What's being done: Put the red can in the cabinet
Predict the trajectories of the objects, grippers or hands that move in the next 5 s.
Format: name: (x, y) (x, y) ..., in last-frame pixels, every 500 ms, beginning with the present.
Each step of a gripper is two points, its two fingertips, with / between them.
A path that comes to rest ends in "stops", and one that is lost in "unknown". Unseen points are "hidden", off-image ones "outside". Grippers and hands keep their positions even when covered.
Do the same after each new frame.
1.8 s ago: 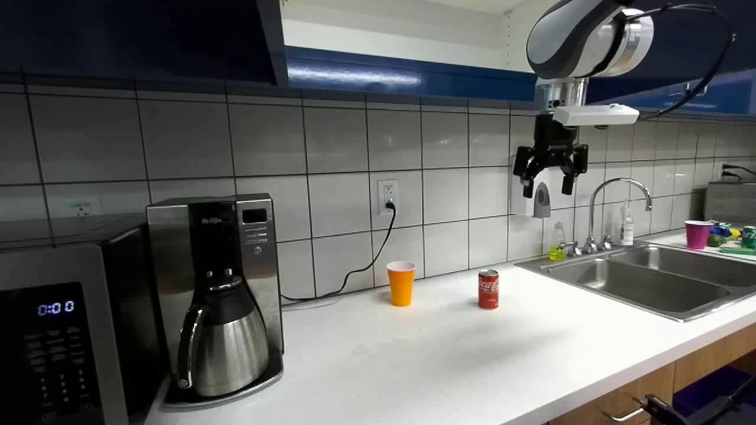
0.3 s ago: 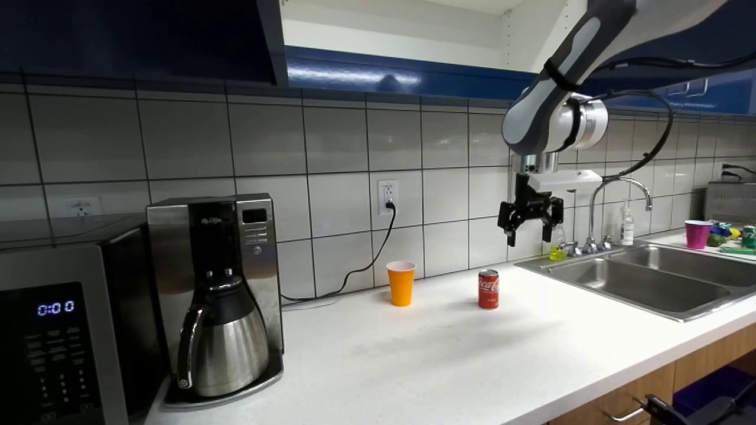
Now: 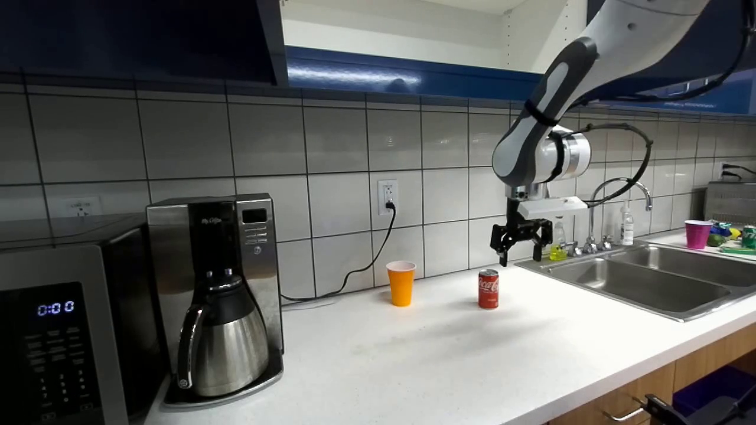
red soda can: (488, 289) (488, 289) (488, 289) (485, 288) (484, 288) (484, 288) (484, 288) (483, 285) (485, 276) (493, 262) (500, 247)
gripper: (536, 260)/(506, 265) (522, 281)/(494, 288) (507, 289)/(481, 297) (497, 291)/(471, 297) (497, 283)/(471, 289) (493, 286)/(475, 290) (493, 286)/(475, 289) (492, 286)/(474, 289) (492, 276)/(473, 279) (498, 265)/(479, 268) (508, 252)/(488, 255)

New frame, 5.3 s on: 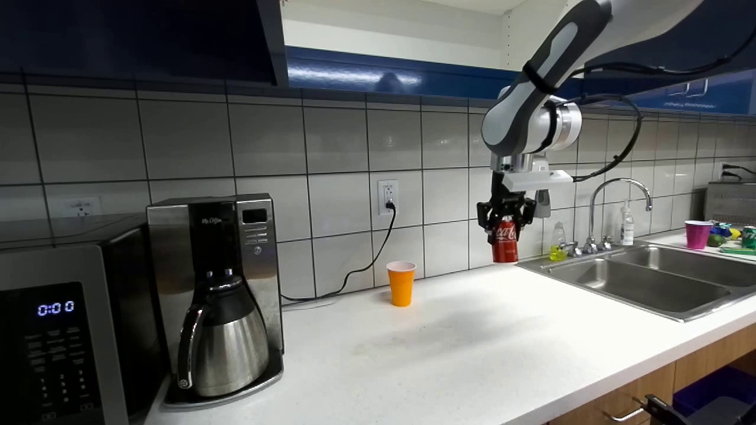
red soda can: (504, 240) (507, 197) (510, 155) (510, 111) (506, 70) (501, 47) (493, 37) (484, 30) (476, 32) (469, 39) (466, 43)
gripper: (513, 241)/(493, 244) (519, 202)/(497, 204) (522, 158)/(500, 161) (520, 113)/(497, 115) (516, 71)/(493, 71) (511, 49)/(487, 49) (504, 36)/(480, 35) (495, 29)/(471, 29) (486, 33)/(463, 32) (480, 42)/(457, 42) (476, 47)/(453, 47)

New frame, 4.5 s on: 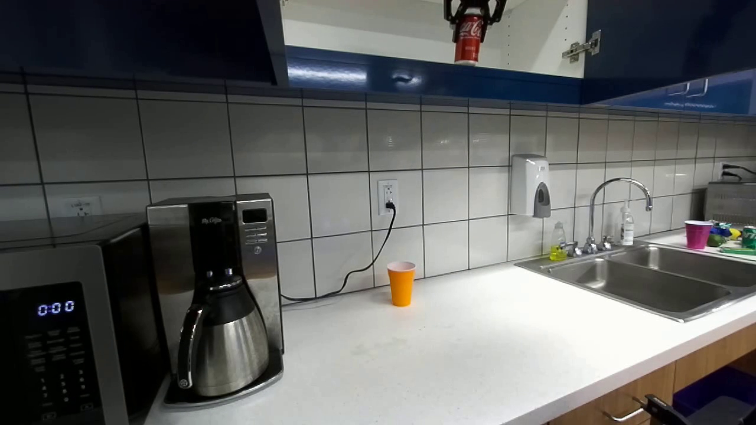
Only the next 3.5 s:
gripper: (480, 42)/(457, 42) (476, 47)/(453, 47) (477, 47)/(450, 47) (482, 43)/(449, 43) (486, 36)/(452, 36) (504, 29)/(468, 29) (529, 26)/(491, 26) (544, 58)/(507, 57)

